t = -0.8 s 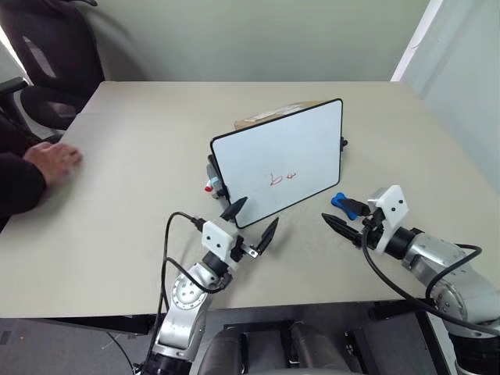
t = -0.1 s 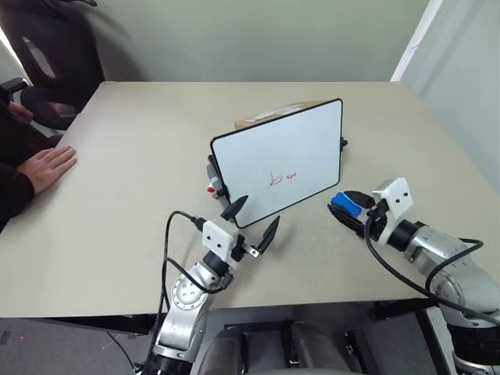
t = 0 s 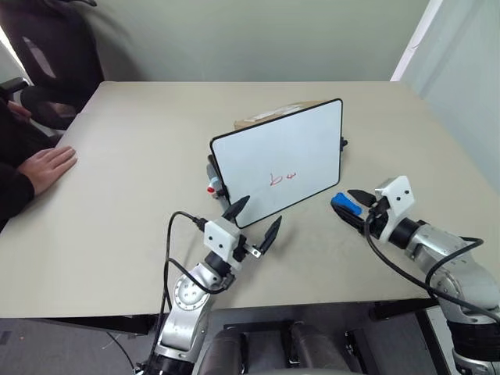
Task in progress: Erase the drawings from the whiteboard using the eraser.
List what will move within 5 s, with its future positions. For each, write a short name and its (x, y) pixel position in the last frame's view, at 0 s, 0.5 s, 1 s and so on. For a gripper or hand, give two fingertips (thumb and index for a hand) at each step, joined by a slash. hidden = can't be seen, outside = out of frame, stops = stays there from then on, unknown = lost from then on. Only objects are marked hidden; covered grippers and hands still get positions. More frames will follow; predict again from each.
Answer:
blue whiteboard eraser: (345, 205) (345, 205) (345, 205) (348, 205) (304, 175) (283, 186) (282, 180) (283, 184) (282, 184) (286, 178) (296, 182)
left gripper: (250, 195)/(282, 216) (251, 196)/(283, 216) (249, 196)/(282, 216) (248, 197)/(280, 216) (247, 197)/(279, 216) (245, 196)/(278, 214) (244, 195)/(278, 214) (245, 195)/(278, 214) (243, 195)/(276, 213) (241, 195)/(274, 213) (239, 194)/(272, 212)
right gripper: (330, 202)/(347, 191) (337, 209)/(362, 195) (334, 212)/(357, 195) (341, 209)/(352, 202) (298, 180)/(309, 173) (277, 190)/(287, 183) (276, 186)/(286, 178) (277, 189)/(287, 181) (276, 188)/(286, 180) (280, 183)/(290, 175) (289, 186)/(300, 178)
human hand: (54, 148)/(71, 146) (52, 149)/(69, 147) (52, 149)/(69, 146) (48, 156)/(68, 154) (55, 183)/(74, 181) (49, 186)/(69, 185) stops

